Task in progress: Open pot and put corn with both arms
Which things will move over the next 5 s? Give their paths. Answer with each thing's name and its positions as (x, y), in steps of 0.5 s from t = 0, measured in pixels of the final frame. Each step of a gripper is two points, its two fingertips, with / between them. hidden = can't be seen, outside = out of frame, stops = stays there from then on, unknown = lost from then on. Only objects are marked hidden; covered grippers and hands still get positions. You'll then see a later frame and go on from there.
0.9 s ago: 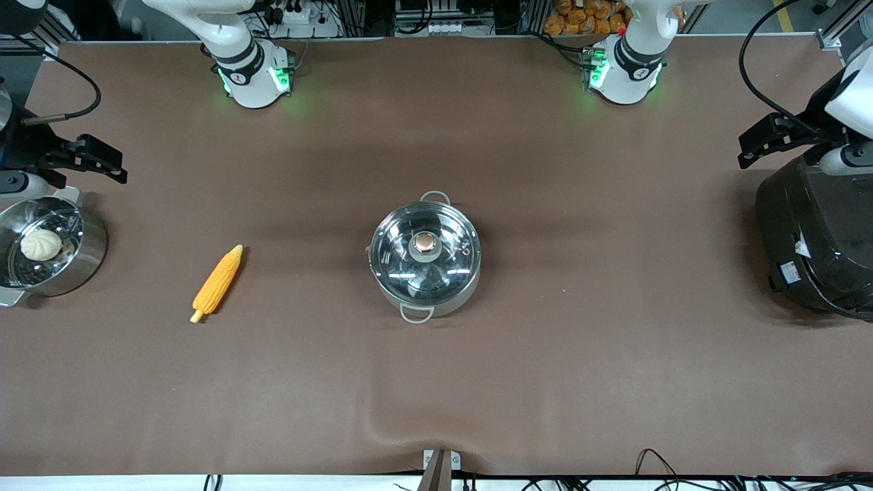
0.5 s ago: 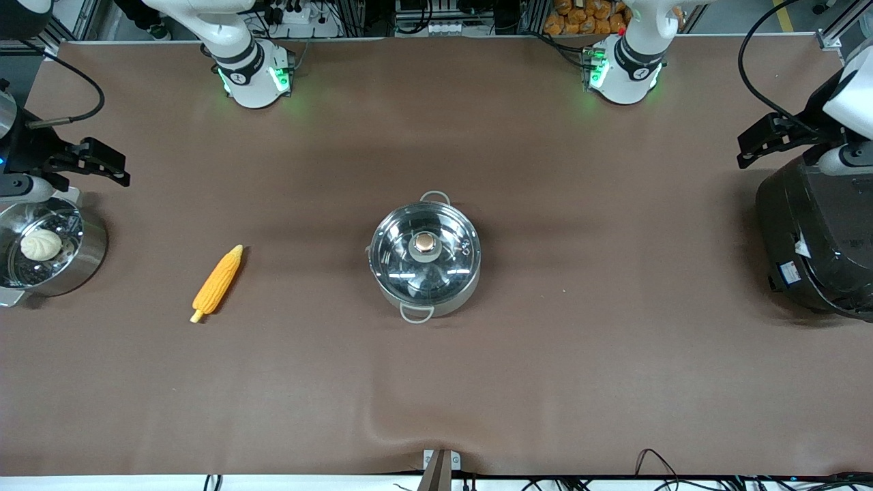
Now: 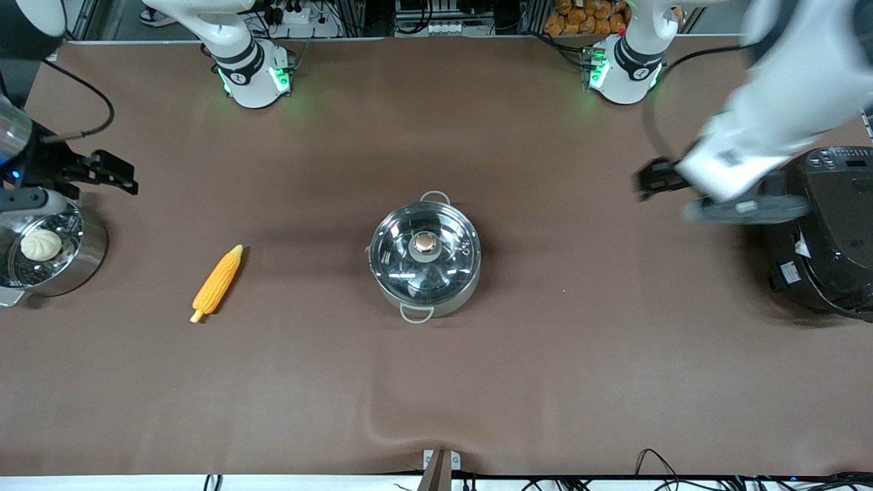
yellow corn cob: (218, 282) (218, 282) (218, 282) (218, 282) (218, 282) (218, 282) (221, 280) (246, 272) (275, 262) (337, 261) (388, 262)
glass pot lid with knob: (424, 252) (424, 252) (424, 252) (424, 252) (424, 252) (424, 252) (424, 252) (490, 254) (569, 256) (637, 264) (670, 269)
robot's left gripper: (639, 199)/(694, 198) (468, 241)/(514, 238) (422, 247)/(465, 245) (409, 246)/(446, 244) (412, 249)/(441, 247) (412, 250)/(436, 249) (413, 250)/(435, 249) (441, 235)/(464, 232) (552, 251)/(578, 244) (647, 267)/(672, 265) (667, 269)/(689, 267)
robot's right gripper: (82, 196)/(136, 192) (119, 256)/(163, 256) (153, 283)/(190, 285) (192, 289)/(225, 297) (198, 284)/(229, 293) (202, 279)/(232, 287) (212, 280)/(227, 284) (221, 275)/(236, 277) (258, 264)/(275, 263) (341, 256)/(359, 255) (391, 264)/(407, 265)

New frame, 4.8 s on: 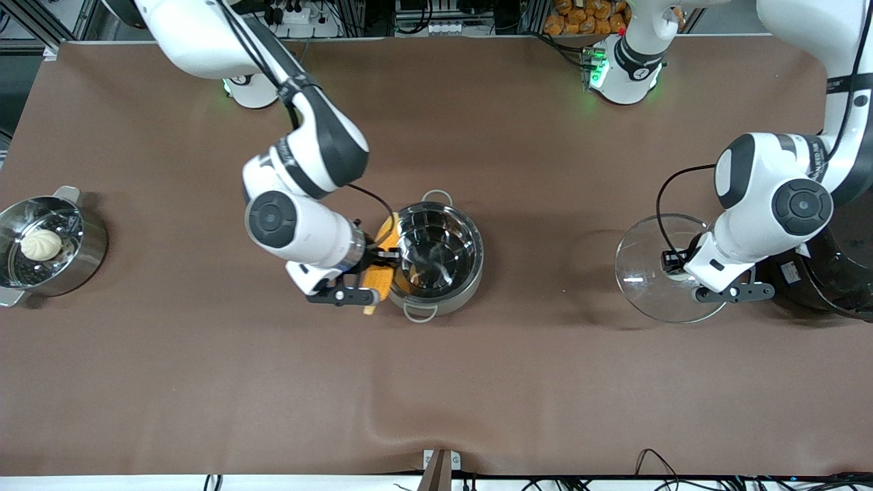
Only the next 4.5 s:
yellow corn cob: (381, 265) (401, 259) (419, 254) (423, 255) stops
glass pot lid with knob: (672, 269) (665, 269) (656, 269) (646, 269) stops
robot's left gripper: (669, 270)/(692, 268) (654, 266)/(674, 265) (652, 268)/(673, 267) (642, 268)/(661, 266) (640, 273)/(670, 270) (673, 283)/(715, 278) (734, 239)/(787, 232) (742, 206)/(799, 200) (740, 192)/(797, 185) unknown
robot's right gripper: (376, 263)/(393, 264) (398, 261)/(415, 261) (410, 253)/(426, 252) (413, 254)/(429, 253) (411, 257)/(443, 256) (388, 270)/(428, 272) (262, 279)/(305, 277) (132, 247)/(178, 240) (79, 188)/(131, 185) unknown

